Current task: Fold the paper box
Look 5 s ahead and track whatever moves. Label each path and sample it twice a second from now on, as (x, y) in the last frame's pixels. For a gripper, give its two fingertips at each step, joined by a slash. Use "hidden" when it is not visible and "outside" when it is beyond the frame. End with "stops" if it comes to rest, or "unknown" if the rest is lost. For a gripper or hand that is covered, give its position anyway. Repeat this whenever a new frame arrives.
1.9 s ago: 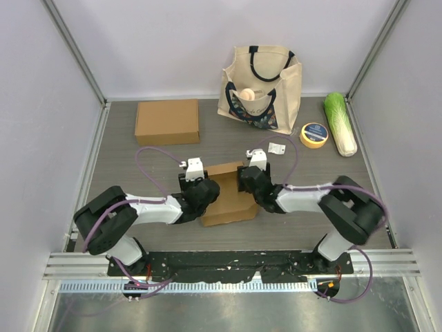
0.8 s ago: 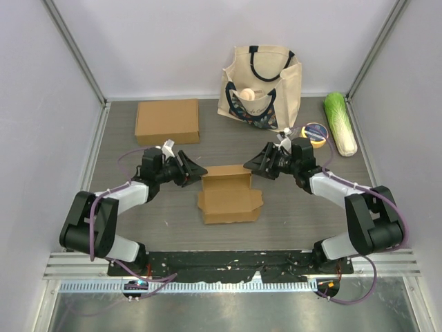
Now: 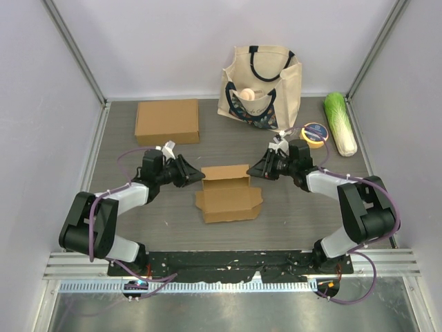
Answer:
small brown paper box: (228, 194) (227, 193) (227, 193) (225, 190) (222, 184) (219, 173) (212, 162) (207, 161) (202, 163) (200, 165) (199, 166)
small white packet: (277, 148) (277, 148) (277, 148) (277, 148) (277, 148) (277, 148) (277, 148) (272, 155) (266, 164) (236, 162) (205, 167)
robot's left gripper: (200, 177)/(203, 175) (186, 176)/(197, 171) (233, 207)/(244, 226) (235, 214)/(237, 225) (228, 192)/(229, 192) (206, 148)/(206, 148) (195, 136)/(195, 136) (192, 146)/(192, 146) (190, 143)/(190, 143) stops
robot's right gripper: (248, 173)/(250, 174) (260, 167)/(273, 172) (290, 167)/(305, 175) (303, 157)/(318, 165) (299, 162)/(315, 171) (283, 156)/(296, 166) (277, 148)/(283, 157) (279, 149)/(280, 152) (275, 159)/(275, 159) (240, 170)/(240, 170) (207, 157)/(218, 154)

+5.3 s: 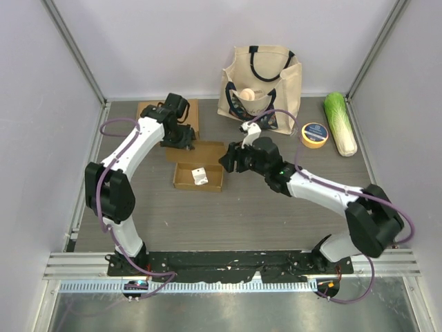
small brown paper box: (198, 166) (198, 166) (201, 162) (211, 162) (212, 164) (213, 165) (212, 167) (212, 170) (214, 176) (215, 181) (217, 181)
small white packet: (200, 176) (200, 176) (203, 177) (212, 178) (214, 179) (213, 180) (211, 181) (213, 183) (213, 186) (213, 188) (216, 188)
robot's left gripper: (193, 148)/(194, 141) (166, 164)/(178, 140) (153, 180)/(172, 169) (176, 155)/(190, 152) (173, 151)/(190, 149) (185, 156)/(194, 154) (187, 161)/(193, 160) (186, 165)/(187, 165) (187, 171)/(187, 171) (192, 176)/(192, 176) (191, 179)/(191, 179)
robot's right gripper: (220, 160)/(232, 156) (224, 165)/(237, 158) (231, 156)/(232, 156) (240, 157)/(240, 157) (241, 157)/(241, 157) (235, 160)/(239, 158) (229, 165)/(233, 163) (231, 166)/(233, 165) (234, 173)/(234, 173) (238, 180)/(238, 179) (242, 187)/(248, 184)

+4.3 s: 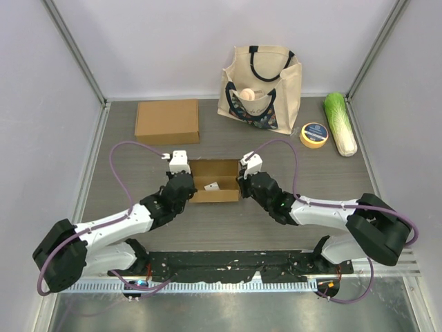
small brown paper box: (215, 181) (217, 181) (219, 181) (219, 181) (217, 181) (219, 180) (220, 181) (219, 184) (219, 186) (220, 183) (223, 175)
small white packet: (212, 188) (215, 188) (218, 188) (219, 187) (217, 186) (219, 184) (219, 183) (219, 185) (220, 187) (220, 187) hidden
robot's left gripper: (190, 173)/(190, 173) (190, 179)/(190, 179) (191, 179)/(191, 179) (191, 179)/(192, 179) (191, 178)/(192, 178) (196, 170)/(196, 170) (196, 173)/(196, 173) (195, 179)/(195, 179) (195, 181)/(195, 181) (196, 181)/(196, 181) (191, 188)/(208, 189)
robot's right gripper: (237, 178)/(238, 178) (242, 184)/(244, 183) (243, 181)/(258, 175) (244, 171)/(253, 166) (237, 169)/(239, 168) (243, 167)/(243, 167) (245, 173)/(245, 173) (243, 181)/(245, 181) (248, 199)/(263, 197) (237, 171)/(254, 173) (233, 183)/(249, 183)

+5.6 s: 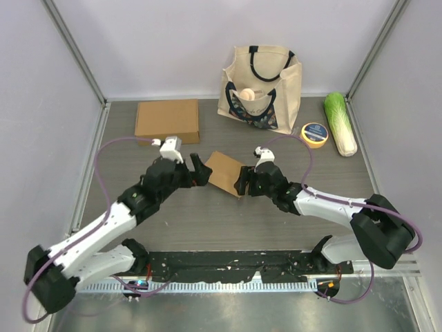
small brown paper box: (224, 174) (225, 174) (224, 178) (225, 180) (227, 179) (231, 178) (232, 178) (230, 182) (225, 189) (223, 195) (224, 197)
robot's left gripper: (188, 170)/(210, 169) (192, 166)/(209, 162) (200, 173)/(208, 171) (196, 169)/(210, 165) (196, 170)/(210, 164) (202, 179)/(214, 172) (216, 178)/(222, 171) (214, 185)/(217, 176) (205, 194)/(210, 182) (203, 203)/(206, 190) (202, 203)/(206, 189)
robot's right gripper: (236, 185)/(252, 183) (243, 178)/(258, 180) (244, 180)/(256, 183) (245, 182)/(256, 184) (253, 176)/(256, 177) (256, 176)/(258, 177) (256, 176)/(259, 177) (241, 177)/(257, 173) (215, 208)/(224, 188) (217, 207)/(223, 188) (218, 204)/(223, 188)

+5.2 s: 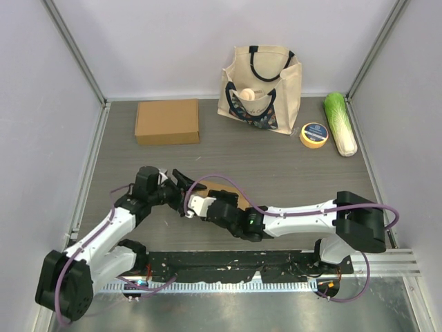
small brown paper box: (224, 197) (228, 198) (232, 199) (233, 198) (234, 198) (235, 197) (235, 197) (234, 195) stops
robot's left gripper: (200, 205)/(205, 187) (177, 194)/(188, 185) (186, 202)/(201, 201) (195, 185)/(206, 187) (203, 180)/(212, 182) (204, 175)/(216, 179) (209, 175)/(216, 178) (213, 176)/(214, 177) (214, 173)/(214, 173) (212, 180)/(212, 180) (213, 183)/(213, 183)
robot's right gripper: (218, 202)/(223, 190) (225, 208)/(230, 193) (232, 208)/(242, 188) (237, 205)/(251, 187) (236, 202)/(253, 186) (236, 202)/(252, 187) (237, 204)/(253, 188) (237, 203)/(253, 187) (236, 199)/(252, 183) (233, 197)/(250, 181) (230, 193)/(248, 179)

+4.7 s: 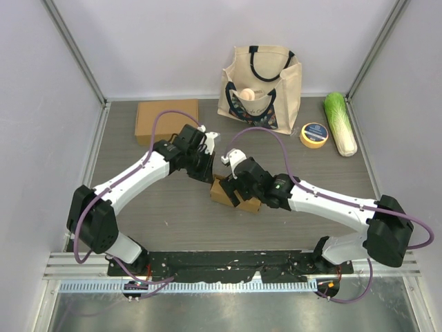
small brown paper box: (235, 194) (235, 192) (234, 192) (233, 190) (232, 187) (231, 186) (236, 185) (246, 181) (250, 179) stops
robot's left gripper: (212, 181)/(213, 182) (212, 182)/(212, 182) (211, 183)/(211, 183) (208, 181)/(208, 181) (206, 180)/(207, 180) (204, 186)/(204, 186) (202, 184)/(206, 185) (198, 181)/(211, 183) (218, 180)/(226, 179) (240, 195)/(244, 195) (254, 203)/(257, 202)
robot's right gripper: (231, 194)/(249, 179) (228, 191)/(246, 178) (227, 191)/(245, 177) (227, 187)/(245, 174) (224, 187)/(242, 174) (224, 185)/(243, 173) (229, 191)/(248, 180) (236, 179)/(255, 171) (249, 162)/(271, 161) (263, 161)/(272, 162) (244, 164)/(250, 164)

